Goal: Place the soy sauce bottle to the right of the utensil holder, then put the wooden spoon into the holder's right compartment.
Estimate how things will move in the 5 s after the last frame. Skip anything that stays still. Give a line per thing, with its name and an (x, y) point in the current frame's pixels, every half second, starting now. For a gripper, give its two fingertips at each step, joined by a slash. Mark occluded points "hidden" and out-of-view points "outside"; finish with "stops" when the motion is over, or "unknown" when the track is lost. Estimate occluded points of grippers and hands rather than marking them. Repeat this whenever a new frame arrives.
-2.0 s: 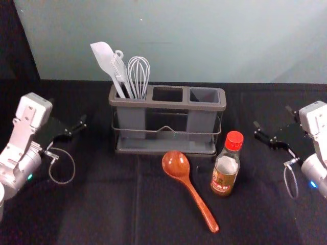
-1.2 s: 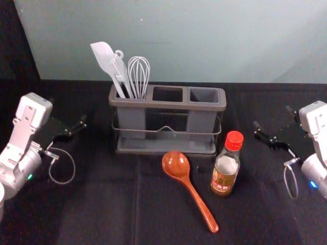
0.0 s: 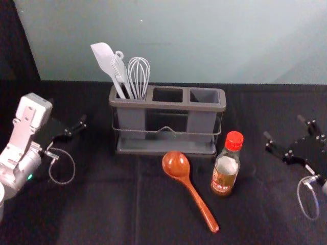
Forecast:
soy sauce bottle with red cap: (227, 165) (227, 165) (227, 165) (227, 165) (228, 165) (229, 164) (254, 145) (254, 126) (245, 119) (238, 120) (235, 120)
robot's right gripper: (265, 135)/(297, 118) (265, 151)/(292, 132) (235, 159)/(258, 135) (214, 151)/(238, 128) (214, 144)/(233, 127) (222, 140)/(231, 131) (248, 119)/(258, 111) (251, 101)/(262, 95) (243, 94)/(253, 89) (234, 95)/(245, 90) (234, 89)/(255, 80)

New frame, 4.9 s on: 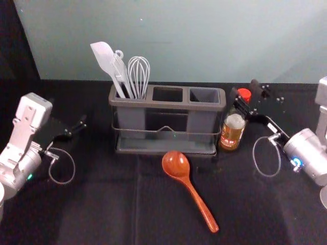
robot's right gripper: (233, 91)/(251, 84) (242, 91)/(271, 78) (244, 102)/(274, 85) (210, 144)/(236, 121) (188, 172)/(212, 149) (189, 171)/(212, 148) (187, 183)/(211, 160) (184, 191)/(210, 171) (172, 184)/(197, 167) (167, 177)/(193, 161) (163, 174)/(189, 159)

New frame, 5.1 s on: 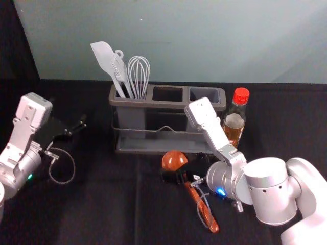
wooden spoon: (190, 188) (190, 188) (189, 188) (198, 188) (213, 177) (225, 159) (228, 152) (221, 126) (215, 101) (207, 65) (203, 41)
robot's right gripper: (162, 174)/(189, 158) (161, 174)/(187, 158) (162, 173)/(184, 160) (166, 172)/(188, 157) (180, 162)/(201, 143) (200, 137)/(224, 118) (203, 136)/(228, 118) (206, 129)/(231, 110) (192, 85)/(217, 66) (184, 41)/(211, 23) (181, 18)/(209, 1)

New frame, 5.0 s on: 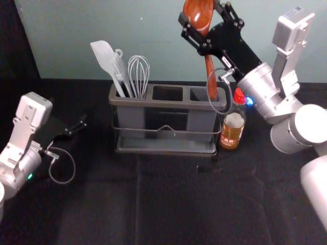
wooden spoon: (203, 41) (202, 43) (200, 67) (200, 83) (199, 90) (197, 100) stops
robot's right gripper: (181, 18)/(209, 1) (182, 19)/(210, 4) (179, 47)/(206, 32) (181, 62)/(207, 48) (181, 62)/(211, 47) (187, 45)/(220, 30) (191, 58)/(226, 41) (192, 98)/(226, 78) (208, 115)/(241, 97) (235, 113)/(269, 100) (254, 127)/(287, 119)

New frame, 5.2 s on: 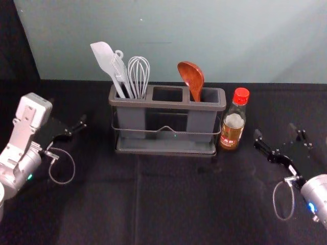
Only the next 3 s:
robot's right gripper: (256, 134)/(288, 127) (247, 140)/(277, 132) (243, 139)/(272, 132) stops

